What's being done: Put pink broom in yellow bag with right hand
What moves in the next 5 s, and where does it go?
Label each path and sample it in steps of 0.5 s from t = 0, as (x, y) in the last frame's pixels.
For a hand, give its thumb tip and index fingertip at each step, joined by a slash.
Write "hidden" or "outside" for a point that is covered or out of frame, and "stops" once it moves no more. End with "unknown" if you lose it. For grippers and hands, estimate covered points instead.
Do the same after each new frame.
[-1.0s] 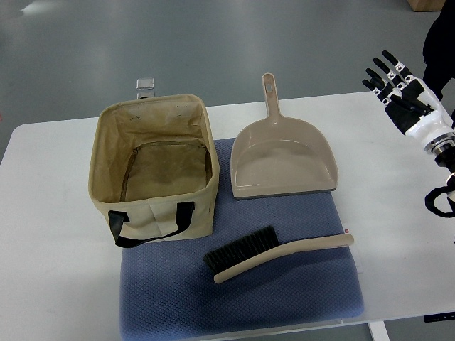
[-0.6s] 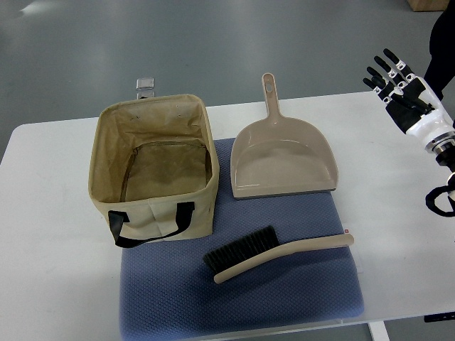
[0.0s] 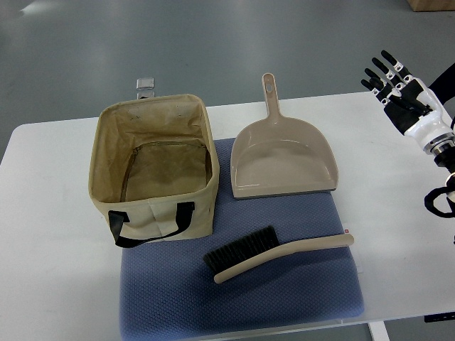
pink hand broom with black bristles: (272, 253) (272, 253) (272, 253) (272, 253) (272, 253) (272, 253) (272, 253) (272, 253) (271, 257) (272, 230) (291, 140)
white and black five-fingered robot hand: (392, 98)/(383, 52) (394, 96)/(384, 48) (396, 94)/(385, 45) (350, 99)/(350, 50) (318, 205)/(275, 152) (320, 223)/(279, 181) (323, 241)/(282, 210) (325, 259)/(286, 239) (320, 245)/(296, 234) (320, 205)/(304, 198) (338, 112)/(323, 104)

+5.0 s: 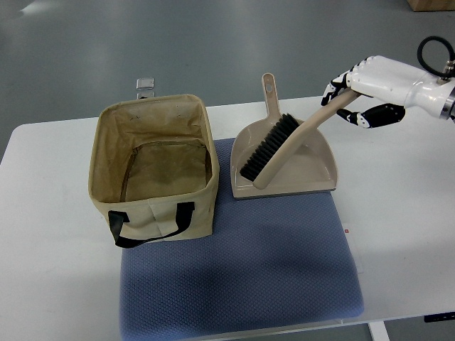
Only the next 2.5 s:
pink hand broom with black bristles: (291, 140) (254, 46) (177, 98) (169, 119) (161, 140) (155, 156)
white and black five-fingered robot hand: (338, 112)/(323, 104) (316, 8)/(302, 0) (223, 58)/(205, 50) (269, 66)/(254, 45) (315, 74)/(302, 40) (353, 81)/(341, 36)

